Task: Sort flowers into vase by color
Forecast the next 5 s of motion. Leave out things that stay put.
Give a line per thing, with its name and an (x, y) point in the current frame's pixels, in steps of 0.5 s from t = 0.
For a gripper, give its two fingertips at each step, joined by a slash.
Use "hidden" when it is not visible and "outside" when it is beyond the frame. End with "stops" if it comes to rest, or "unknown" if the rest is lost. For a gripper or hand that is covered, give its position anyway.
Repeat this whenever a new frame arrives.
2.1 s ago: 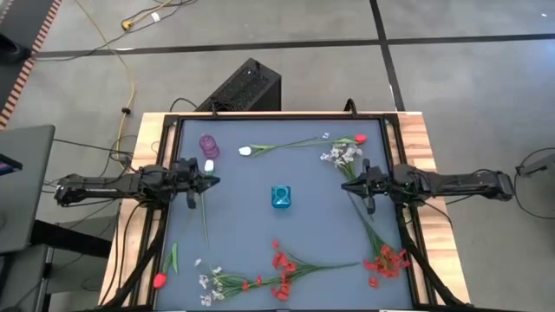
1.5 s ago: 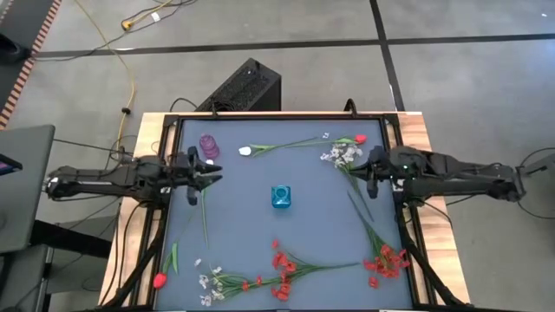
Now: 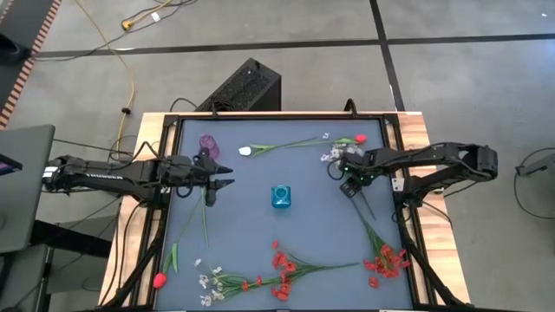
white flower bunch: (346, 166) (338, 161) (341, 152) (320, 127) (317, 147) (299, 152) (288, 155) (279, 158) (272, 163) stops
red tulip: (335, 142) (318, 144) (327, 158) stops
robot's left gripper: (233, 171)/(234, 179) (231, 166)/(234, 174) (231, 165)/(234, 174) (232, 170)/(234, 178) (236, 181)/(237, 190) (232, 182)/(233, 190) (233, 184)/(233, 192) (233, 184)/(233, 192) (233, 185)/(233, 193) (234, 188)/(235, 196) (211, 186)/(216, 191)
robot's right gripper: (354, 186)/(361, 181) (349, 176)/(350, 175) (358, 169)/(358, 168) (332, 147)/(332, 146) (307, 164)/(307, 162) (287, 173)/(287, 171) (284, 174)/(284, 173) (282, 174)/(282, 173) (279, 185)/(279, 178) (301, 190)/(302, 177) (314, 193)/(313, 179)

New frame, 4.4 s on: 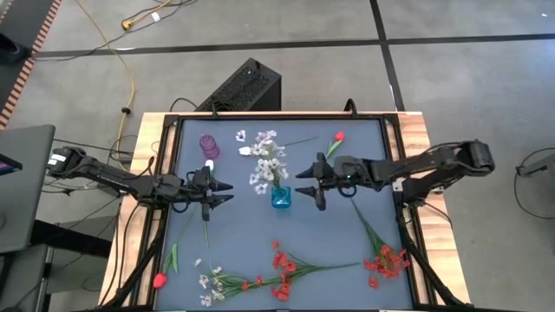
white tulip: (205, 192) (205, 192) (205, 192) (205, 192) (215, 194) (227, 177) (227, 157) (232, 191) (256, 223) (286, 231) (294, 234)
robot's left gripper: (233, 188)/(234, 196) (215, 185)/(219, 190) (205, 199)/(212, 202) (201, 204)/(208, 208) (207, 206)/(209, 207) (225, 193)/(225, 193) (221, 162)/(221, 162) (233, 209)/(233, 209) (271, 228)/(271, 228) (285, 230)/(285, 230) (285, 231)/(285, 231)
robot's right gripper: (296, 190)/(297, 177) (313, 192)/(313, 179) (314, 194)/(313, 180) (314, 196)/(313, 182) (314, 196)/(313, 183) (314, 196)/(313, 183) (313, 204)/(311, 190) (313, 212)/(307, 195) (293, 231)/(287, 215) (286, 247)/(280, 231) (281, 233)/(280, 232)

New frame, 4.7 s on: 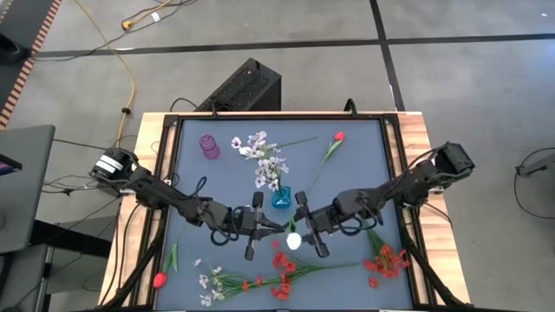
white tulip: (293, 236) (294, 233) (325, 194) (318, 182) (310, 176) (301, 180) (292, 184) (301, 195) (298, 199) stops
robot's left gripper: (285, 229)/(285, 229) (285, 231)/(284, 232) (270, 212)/(270, 216) (262, 206)/(262, 211) (262, 205)/(262, 209) (262, 206)/(262, 211) (261, 207)/(261, 211) (260, 211)/(260, 216) (256, 222)/(255, 227) (241, 260)/(239, 265) (238, 280)/(237, 285)
robot's right gripper: (285, 243)/(280, 231) (286, 232)/(286, 231) (310, 195)/(310, 194) (301, 178)/(301, 177) (294, 179)/(294, 178) (286, 180)/(286, 178) (286, 184)/(286, 174) (296, 192)/(297, 177) (319, 191)/(320, 176) (329, 212)/(330, 197) (327, 227)/(327, 210)

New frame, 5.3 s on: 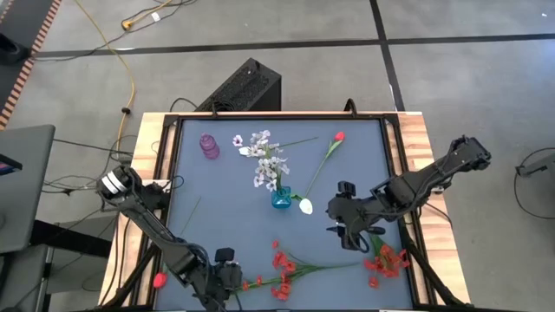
white flower bunch: (227, 283) (227, 283) (227, 283) (227, 281) (225, 271) (228, 262) (249, 259) (262, 256) (268, 255) (270, 258) (288, 276)
robot's left gripper: (238, 282)/(236, 292) (235, 275)/(234, 290) (233, 273)/(232, 288) (235, 276)/(234, 290) (232, 271)/(232, 272) (227, 250)/(227, 250) (251, 255)/(251, 255) (266, 255)/(266, 256) (269, 251)/(269, 251) (273, 253)/(273, 255) (272, 245)/(273, 253)
robot's right gripper: (328, 230)/(328, 213) (329, 231)/(329, 213) (331, 234)/(330, 216) (330, 234)/(329, 216) (334, 242)/(333, 224) (333, 246)/(331, 228) (326, 273)/(320, 257) (302, 254)/(299, 240) (294, 248)/(292, 237) (295, 249)/(295, 248) (311, 263)/(311, 262)

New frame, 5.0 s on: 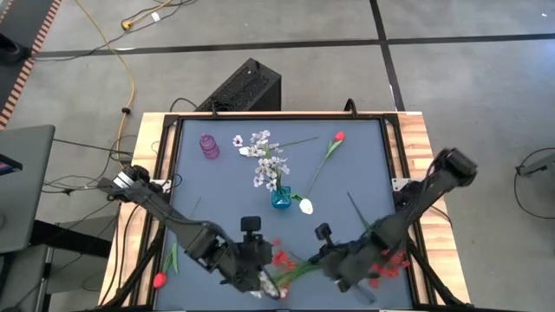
white flower bunch: (288, 276) (287, 275) (287, 275) (282, 269) (277, 263) (283, 251) (285, 248) (288, 253) (312, 227) (349, 180) (339, 162)
robot's left gripper: (272, 245)/(273, 253) (277, 247)/(278, 255) (295, 266)/(294, 279) (298, 262)/(297, 281) (298, 262)/(299, 264) (299, 258)/(299, 258) (298, 255)/(298, 255) (297, 254)/(297, 257) (285, 244)/(288, 257) (260, 238)/(264, 251) (258, 232)/(262, 244)
robot's right gripper: (311, 263)/(311, 262) (335, 269)/(334, 268) (309, 270)/(308, 269) (296, 263)/(295, 262) (295, 264)/(294, 259) (293, 271)/(289, 257) (290, 269)/(286, 255) (288, 260)/(287, 259) (308, 259)/(308, 257) (327, 195)/(327, 194) (317, 164)/(317, 163)

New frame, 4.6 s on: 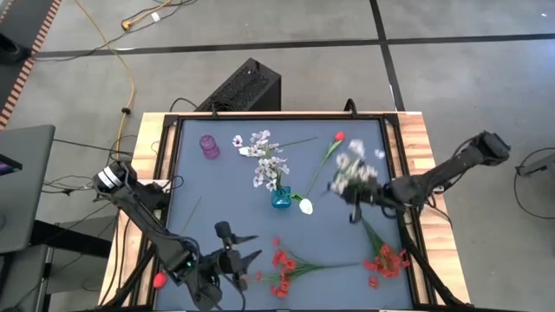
white flower bunch: (354, 174) (337, 160) (325, 154) (317, 156) (310, 159) (303, 162) (300, 164) (296, 168) (292, 172) stops
robot's left gripper: (258, 236)/(262, 249) (258, 231)/(262, 243) (259, 231)/(263, 243) (260, 233)/(263, 245) (260, 233)/(263, 245) (259, 234)/(263, 245) (260, 235)/(263, 247) (260, 236)/(263, 248) (260, 237)/(263, 249) (256, 235)/(258, 246) (235, 184)/(240, 194)
robot's right gripper: (327, 186)/(327, 184) (314, 165)/(314, 164) (294, 171)/(294, 170) (293, 173)/(293, 172) (290, 177)/(290, 176) (287, 180)/(287, 178) (281, 184)/(282, 179) (282, 195)/(284, 185) (303, 189)/(305, 179) (330, 199)/(331, 188) (334, 216)/(334, 204)

